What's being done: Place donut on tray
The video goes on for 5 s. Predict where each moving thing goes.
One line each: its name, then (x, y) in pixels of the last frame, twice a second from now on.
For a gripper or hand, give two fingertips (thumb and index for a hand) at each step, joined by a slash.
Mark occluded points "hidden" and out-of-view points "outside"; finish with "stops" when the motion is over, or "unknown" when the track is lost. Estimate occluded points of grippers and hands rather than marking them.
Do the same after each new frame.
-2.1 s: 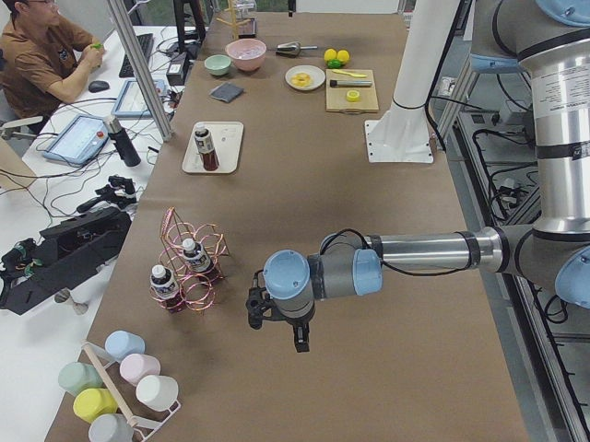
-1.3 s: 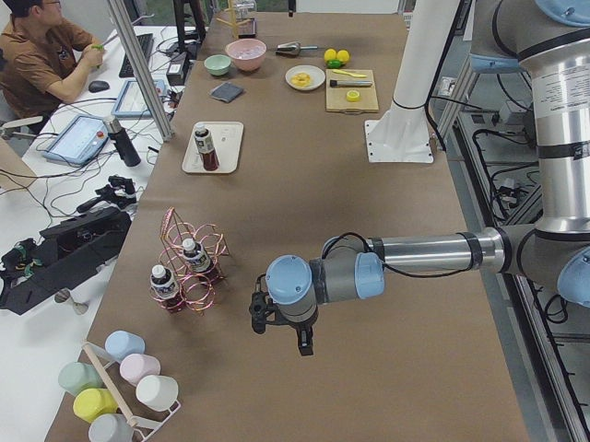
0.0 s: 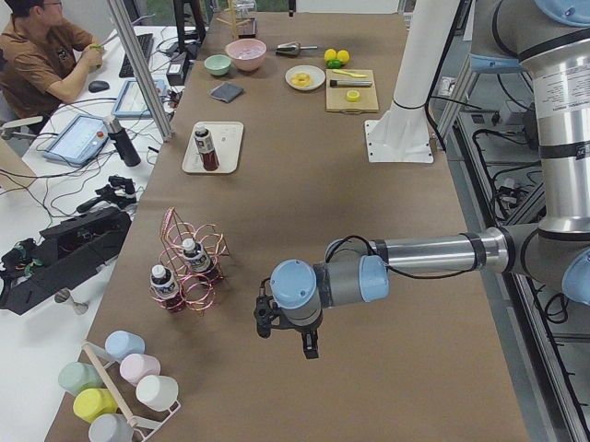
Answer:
left gripper (far arm): (290, 18)/(290, 16) (290, 19)/(290, 17) (290, 22)/(290, 20) (293, 35)/(293, 32) (296, 47)/(296, 43) (298, 58)/(298, 54) (301, 65)/(301, 60) (303, 70)/(303, 66) (302, 71)/(302, 68) (300, 72)/(300, 69) (297, 72)/(297, 69)

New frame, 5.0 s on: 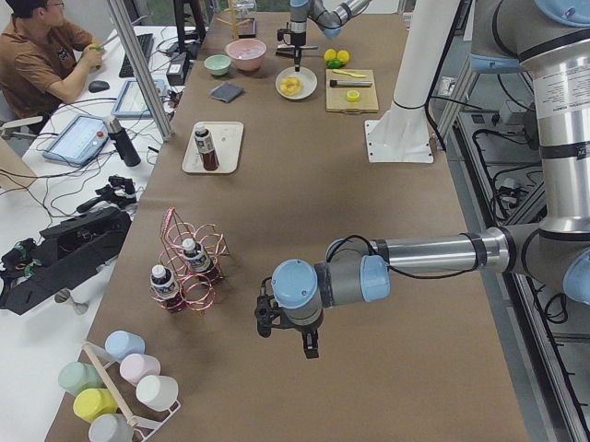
white round plate: (296, 83) (272, 98) (247, 114) (224, 128) (211, 131) (210, 134) (211, 136) stops
yellow glazed donut: (290, 86) (266, 100) (241, 115) (218, 128) (207, 130) (206, 132) (207, 135) stops
left gripper (far arm): (297, 72)/(297, 69) (278, 90)/(279, 87) (260, 107)/(261, 104) (242, 124)/(244, 121) (231, 126)/(234, 124) (230, 119)/(238, 117) (233, 109)/(246, 107) (242, 93)/(257, 92) (262, 68)/(272, 66) (282, 43)/(286, 40) (294, 27)/(295, 23)
right gripper (near arm): (312, 358)/(311, 352) (315, 359)/(314, 352) (318, 359)/(317, 353) (321, 360)/(320, 354) (320, 359)/(319, 353) (320, 359)/(319, 352) (320, 358)/(319, 352) (321, 359)/(320, 352) (324, 360)/(323, 354) stops
human hand on the left: (92, 46)/(101, 50) (95, 50)/(103, 54) (97, 53)/(105, 59) (100, 56)/(107, 63) stops
human hand on the right: (98, 43)/(103, 50) (94, 46)/(96, 54) (90, 48)/(88, 57) (87, 51)/(81, 61) stops

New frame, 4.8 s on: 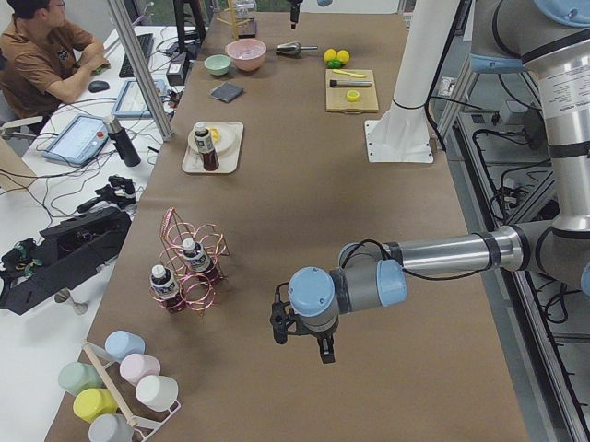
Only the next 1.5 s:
left gripper (far arm): (293, 29)/(294, 26) (296, 23)/(296, 21) (297, 18)/(297, 17) (297, 17)/(297, 15)

